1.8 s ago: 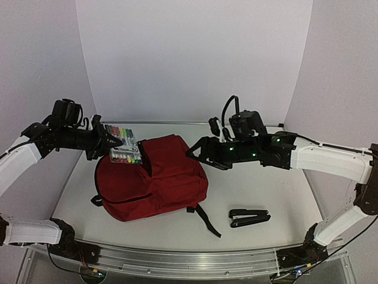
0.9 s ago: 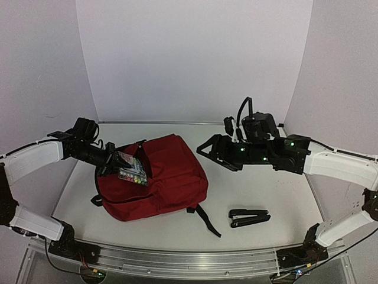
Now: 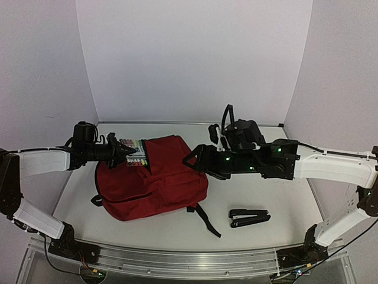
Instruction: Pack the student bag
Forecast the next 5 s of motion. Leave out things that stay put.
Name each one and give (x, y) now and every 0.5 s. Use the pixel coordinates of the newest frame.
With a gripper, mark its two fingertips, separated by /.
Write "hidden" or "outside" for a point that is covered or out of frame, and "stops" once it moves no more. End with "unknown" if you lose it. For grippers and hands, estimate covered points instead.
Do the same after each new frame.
red backpack: (151, 178) (153, 177) (154, 177) (154, 177) (159, 176) (164, 175) (165, 175) (165, 175) (165, 175) (169, 172) (172, 171)
pack of coloured markers: (135, 153) (142, 154) (145, 156) (146, 157) (152, 157) (158, 153) (159, 150) (161, 152) (162, 154) (169, 151) (173, 150)
robot's left gripper: (134, 153)/(135, 151) (144, 156)/(145, 154) (130, 159)/(140, 148) (131, 160)/(135, 156) (142, 161)/(144, 159) (149, 155)/(150, 153) (153, 153)/(153, 151) (158, 157)/(159, 156) (157, 162)/(157, 161) (169, 158)/(169, 158) (167, 158)/(171, 154)
robot's right gripper: (184, 162)/(200, 168) (183, 163)/(199, 169) (185, 162)/(201, 168) (185, 162)/(201, 168) (185, 163)/(201, 169) (189, 165)/(205, 171) (190, 165)/(206, 171) (192, 164)/(208, 171) (193, 164)/(209, 171) (196, 163)/(211, 170) (186, 154)/(205, 159)

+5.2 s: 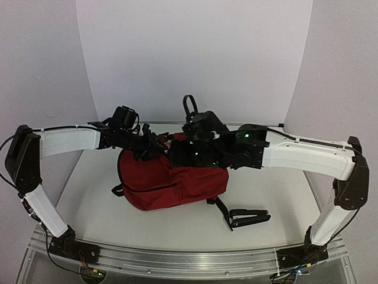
red backpack: (172, 171) (172, 171) (172, 171) (178, 185) (178, 195) (178, 195) (178, 195) (178, 195) (178, 194) (178, 192) (178, 185)
pack of coloured markers: (174, 150) (174, 151) (174, 152) (179, 161) (179, 169) (179, 169) (181, 169) (183, 169) hidden hidden hidden
robot's left gripper: (161, 155)/(167, 149) (139, 157)/(147, 149) (129, 159)/(137, 150) (137, 167)/(145, 159) (159, 179)/(166, 174) (162, 174)/(166, 171) (165, 175)/(170, 172) (172, 174)/(176, 172) (180, 165)/(183, 163) (167, 162)/(175, 155) (138, 169)/(151, 158)
robot's right gripper: (170, 153)/(192, 154) (162, 153)/(185, 149) (177, 147)/(186, 146) (184, 154)/(184, 154) (182, 168)/(183, 167) (181, 169)/(181, 169) (181, 169)/(181, 169) (183, 169)/(183, 169) (185, 167)/(185, 167) (190, 161)/(190, 161) (186, 145)/(186, 145)

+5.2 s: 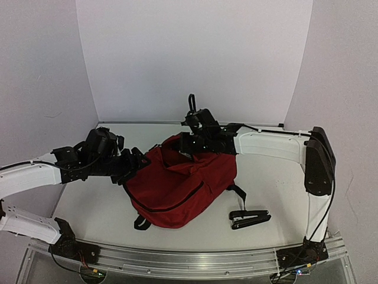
black stapler: (249, 219) (249, 219) (249, 219) (249, 219) (245, 215) (240, 210) (243, 208) (242, 176) (220, 164) (208, 162) (204, 162)
robot's left gripper: (135, 173)/(150, 162) (133, 177)/(147, 164) (133, 177)/(147, 165) (135, 178)/(149, 166) (135, 179)/(149, 167) (134, 178)/(148, 166) (142, 176)/(156, 166) (182, 177)/(197, 174) (202, 178)/(220, 177) (202, 180)/(215, 179) (203, 179)/(210, 178)
robot's right gripper: (180, 143)/(191, 143) (217, 154)/(241, 160) (249, 196)/(268, 211) (254, 206)/(265, 225) (247, 200)/(259, 216) (242, 196)/(250, 204) (247, 194)/(252, 198) (247, 153)/(252, 159) (213, 145)/(219, 150) (204, 144)/(211, 149) (203, 143)/(210, 148)

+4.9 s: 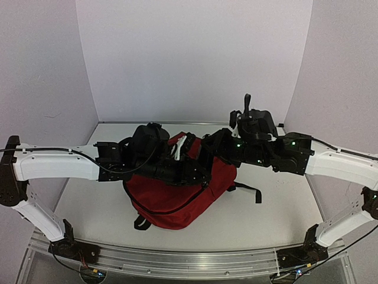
red backpack: (180, 180) (180, 180) (180, 180) (180, 180) (179, 180) (179, 180) (179, 181) (179, 182) (179, 182) (179, 182) (179, 188)
black stapler: (205, 162) (184, 164) (155, 163) (153, 166) (164, 167) (173, 162) (180, 156) (181, 155) (182, 155) (184, 156) hidden
robot's left gripper: (203, 179)/(210, 178) (184, 183)/(191, 181) (145, 175)/(152, 170) (150, 184)/(156, 179) (162, 184)/(169, 179) (174, 173)/(179, 167) (185, 161)/(190, 155) (171, 162)/(186, 151) (174, 157)/(184, 151) (186, 164)/(195, 159) (155, 145)/(171, 137)
robot's right gripper: (203, 143)/(210, 147) (206, 136)/(225, 146) (190, 154)/(213, 153) (180, 157)/(197, 150) (189, 150)/(189, 150) (188, 149)/(189, 149) (188, 150)/(188, 150) (188, 152)/(189, 152) (188, 152)/(188, 152) (189, 151)/(190, 151) (190, 165)/(190, 165)

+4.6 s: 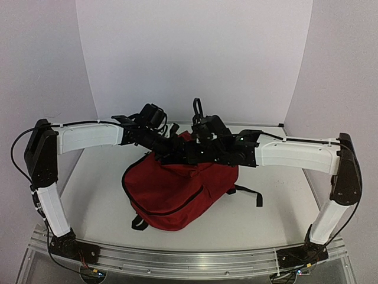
red backpack: (180, 182) (179, 190) (178, 197) (178, 204) stops
robot's left gripper: (182, 161)/(193, 156) (151, 147)/(168, 139) (149, 166)/(163, 159) (144, 166)/(154, 160) (149, 170)/(156, 165) (153, 173)/(157, 170) (152, 176)/(154, 174) (150, 176)/(152, 174) (149, 175)/(153, 172) (146, 168)/(150, 165) (146, 170)/(150, 167)
robot's right gripper: (190, 151)/(190, 151) (189, 171)/(189, 171) (175, 192)/(189, 189) (163, 152)/(181, 152) (156, 160)/(169, 159) (154, 160)/(162, 160) (158, 159)/(158, 159) (165, 156)/(165, 156) (164, 159)/(170, 159) (154, 161)/(166, 159) (155, 161)/(160, 160)

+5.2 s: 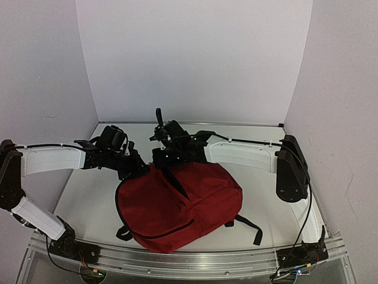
red backpack: (178, 204) (179, 205) (183, 209) (184, 209) (184, 209) (184, 209) (184, 209) (187, 210) (187, 209) (186, 206) (183, 197)
robot's left gripper: (146, 172)/(149, 170) (148, 178)/(150, 176) (149, 179)/(153, 176) (155, 165)/(161, 160) (159, 166)/(164, 161) (162, 170)/(166, 166) (164, 172)/(168, 166) (173, 169)/(174, 169) (173, 169)/(173, 169) (170, 167)/(170, 167) (169, 156)/(169, 156)
robot's right gripper: (157, 161)/(158, 160) (163, 162)/(164, 162) (170, 165)/(172, 166) (176, 161)/(185, 162) (168, 157)/(178, 158) (164, 162)/(172, 162) (167, 163)/(167, 163) (173, 164)/(173, 164) (179, 174)/(179, 174) (186, 184)/(186, 184) (196, 191)/(196, 191)

